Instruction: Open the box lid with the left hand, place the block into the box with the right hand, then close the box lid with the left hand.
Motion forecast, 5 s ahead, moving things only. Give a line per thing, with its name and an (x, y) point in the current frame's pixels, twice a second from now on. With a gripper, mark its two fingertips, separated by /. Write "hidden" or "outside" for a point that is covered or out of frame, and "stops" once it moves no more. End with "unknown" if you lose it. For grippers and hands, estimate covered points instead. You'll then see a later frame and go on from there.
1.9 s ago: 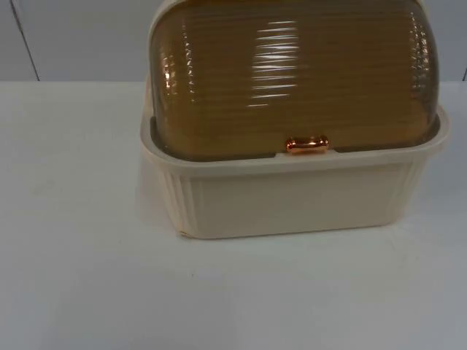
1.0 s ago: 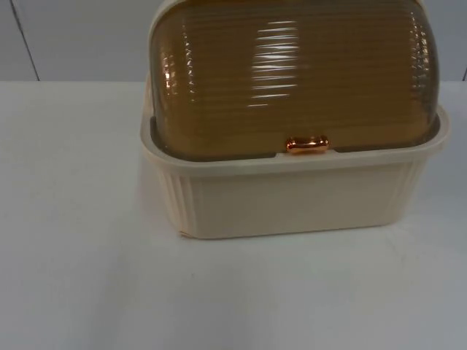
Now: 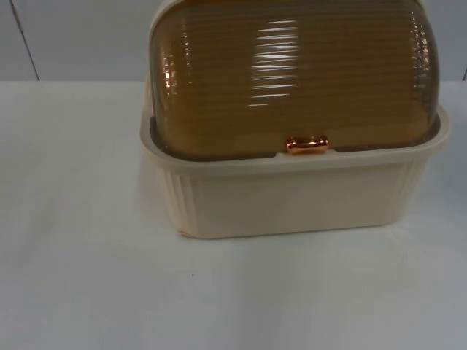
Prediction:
translucent amber box lid: (294, 76) (294, 76) (294, 76) (294, 76) (294, 76) (294, 76) (294, 76) (294, 75) (294, 70) (295, 65) (294, 47)
left gripper: outside (264, 195)/(255, 36) (291, 190)/(284, 49) (308, 198)/(297, 70) (309, 173)/(302, 115) (307, 151)/(306, 138) (308, 150)/(307, 137) (308, 148)/(307, 135) (303, 141)/(302, 128) (298, 134)/(297, 122) (294, 96)/(293, 82)

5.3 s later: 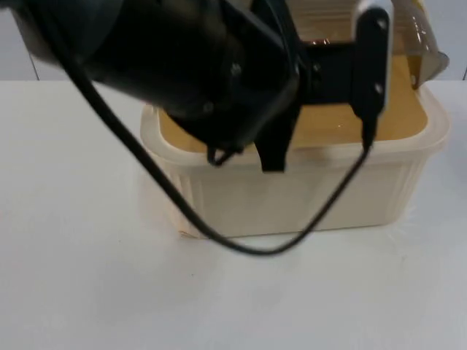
translucent amber box lid: (293, 31) (290, 20) stops
left gripper: (292, 60)/(290, 46) (269, 12)/(266, 0) (282, 29)/(277, 16) outside outside outside outside outside outside outside outside

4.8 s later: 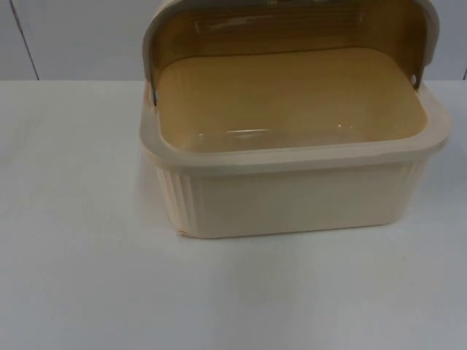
red block: hidden hidden hidden hidden hidden hidden (366, 6) (348, 47) (329, 89) (312, 143) (309, 138)
right gripper: outside outside outside outside outside outside outside outside outside (271, 69)/(318, 39) (273, 88)/(326, 54)

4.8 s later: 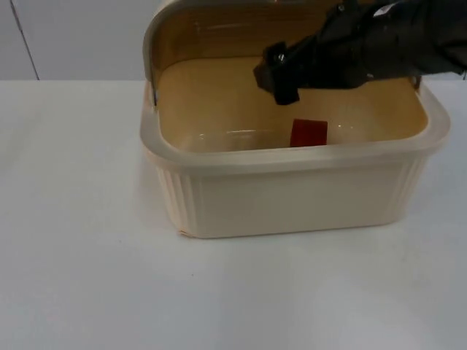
right gripper: (258, 74)/(310, 45) (297, 108)/(350, 68) outside outside outside outside outside outside outside outside outside

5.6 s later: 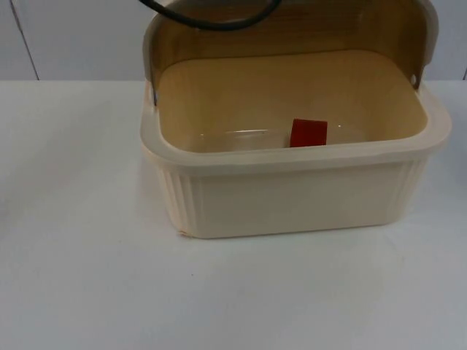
translucent amber box lid: (290, 20) (292, 25) (293, 31) (294, 53) (294, 75) stops

